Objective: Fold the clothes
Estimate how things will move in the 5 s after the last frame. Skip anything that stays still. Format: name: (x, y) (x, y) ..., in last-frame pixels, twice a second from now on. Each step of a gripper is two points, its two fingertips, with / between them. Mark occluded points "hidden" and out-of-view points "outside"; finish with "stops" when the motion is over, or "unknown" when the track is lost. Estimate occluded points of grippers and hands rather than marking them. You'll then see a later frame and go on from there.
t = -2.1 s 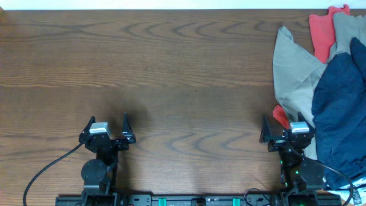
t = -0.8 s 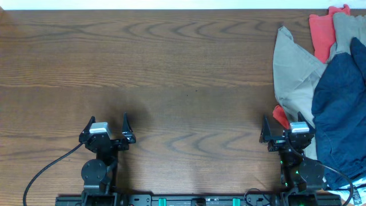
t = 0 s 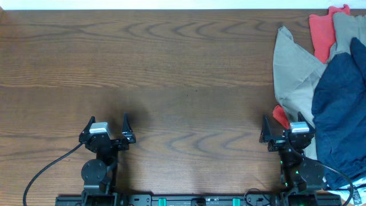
navy blue shorts: (343, 114) (343, 114) (343, 114) (343, 114) (343, 114) (343, 114) (344, 109) (304, 101) (254, 94) (241, 93) (241, 93)
robot's left gripper: (95, 118)/(125, 115) (95, 118)/(125, 115) (101, 126)/(129, 123) (100, 126)/(130, 122) (102, 126)/(131, 122) (102, 126)/(131, 122) (102, 126)/(131, 122) (102, 126)/(131, 122) (102, 125)/(132, 121) (131, 124)/(155, 119) (174, 132)/(197, 126)
robot's right gripper: (265, 116)/(298, 113) (265, 116)/(297, 113) (268, 118)/(300, 118) (274, 113)/(306, 115) (304, 114)/(327, 124) (312, 119)/(326, 126) (324, 120)/(324, 120) (309, 56)/(309, 56) (213, 93)/(237, 84) (260, 85)/(292, 88) (285, 91)/(318, 100)

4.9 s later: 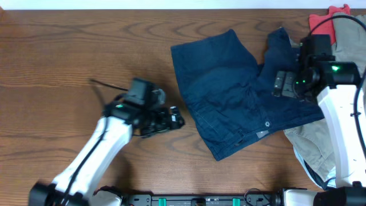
navy blue shorts: (241, 93) (241, 93) (240, 92) (240, 91) (240, 91) (240, 93) (218, 92) (190, 85) (181, 82) (175, 80) (168, 80)
robot's left gripper: (162, 129)/(185, 123) (200, 142)/(217, 136) (174, 138)/(175, 138) (121, 99)/(131, 88) (172, 124)/(189, 116) (211, 143)/(219, 141) (156, 119)/(157, 118) (114, 110)/(126, 97) (170, 144)/(184, 136) (193, 153)/(194, 152) (129, 145)/(129, 144)
robot's right gripper: (280, 89)/(313, 97) (287, 92)/(320, 102) (288, 92)/(321, 102) (288, 92)/(321, 102) (288, 93)/(321, 102) (288, 94)/(321, 103) (288, 94)/(321, 103) (280, 90)/(312, 98) (277, 89)/(308, 97) (277, 90)/(308, 98) (268, 91)/(297, 99)

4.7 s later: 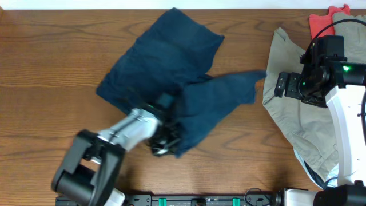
navy blue shorts: (173, 80) (164, 81) (156, 82) (158, 84) (168, 87) (178, 89) (182, 114) (177, 125) stops
robot's left gripper: (173, 152)/(173, 152) (124, 147)/(124, 146) (125, 147)/(125, 147) (125, 147)/(125, 147) (125, 148)/(125, 148) (124, 138)/(124, 137) (110, 138)/(110, 137) (109, 133)/(109, 132) stops
robot's right gripper: (277, 90)/(308, 98) (247, 98)/(273, 104) (225, 107)/(241, 116) (229, 103)/(240, 114) (242, 106)/(242, 106) (282, 88)/(282, 88) (288, 68)/(289, 68) (251, 80)/(260, 81) (236, 121)/(248, 124) (231, 120)/(244, 125) (237, 122)/(237, 122)

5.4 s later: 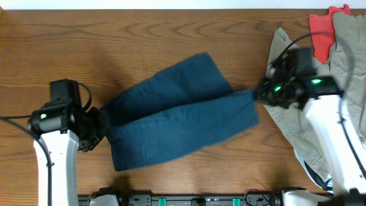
navy blue shorts: (175, 115) (181, 107) (184, 103) (184, 103) (183, 101) (183, 99) (181, 98) (174, 101) (171, 101) stops
robot's left gripper: (104, 131)/(104, 131) (93, 131)/(94, 130) (108, 123)/(120, 110) (140, 125)/(154, 116) (151, 118)/(151, 118) (144, 122)/(145, 122) (122, 132)/(123, 131) (110, 120)/(110, 119) (94, 134)/(106, 116) (106, 144)/(123, 125) (122, 135)/(129, 129)
robot's right gripper: (255, 93)/(255, 93) (264, 70)/(264, 70) (260, 74)/(260, 74) (262, 76)/(262, 76) (262, 76)/(262, 76) (266, 75)/(266, 75) (257, 46)/(257, 46) (231, 45)/(231, 45) (216, 51)/(225, 51) (213, 67)/(220, 67) (199, 80)/(204, 78)

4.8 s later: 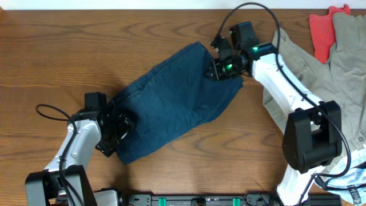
navy blue shorts: (170, 101) (169, 103) (166, 108) (161, 113) (162, 114) (174, 113) (182, 112) (183, 112) (183, 112) (179, 109) (136, 99)
robot's left gripper: (116, 146)/(133, 129) (126, 139)/(126, 139) (115, 105)/(116, 105) (117, 104)/(117, 103) (121, 102)/(122, 101) (163, 90)/(163, 90) (175, 90)/(184, 87) (138, 93)/(156, 84) (145, 104)/(164, 95) (159, 99)/(160, 99) (102, 84)/(102, 84)
robot's right gripper: (204, 75)/(210, 73) (195, 84)/(197, 83) (163, 125)/(164, 124) (168, 113)/(172, 110) (217, 95)/(221, 94) (212, 114)/(216, 112) (227, 117)/(236, 115) (230, 83)/(239, 82) (195, 120)/(202, 117) (202, 137)/(213, 134) (224, 97)/(242, 95)

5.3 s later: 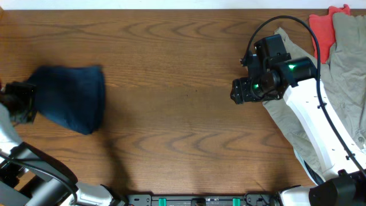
navy blue shorts: (70, 96) (53, 103) stops
robot's left gripper: (35, 113)/(37, 90) (75, 97)/(86, 73) (129, 116)/(156, 111) (116, 119)/(147, 116) (84, 130)/(117, 122) (81, 133)/(114, 125) stops
robot's right gripper: (232, 95)/(252, 94) (234, 89)/(258, 89) (262, 94)/(291, 101) (275, 97)/(306, 102) (276, 132)/(309, 136) (275, 139)/(307, 144) (275, 140)/(308, 144) (270, 119)/(305, 116) (263, 115)/(296, 110) stops

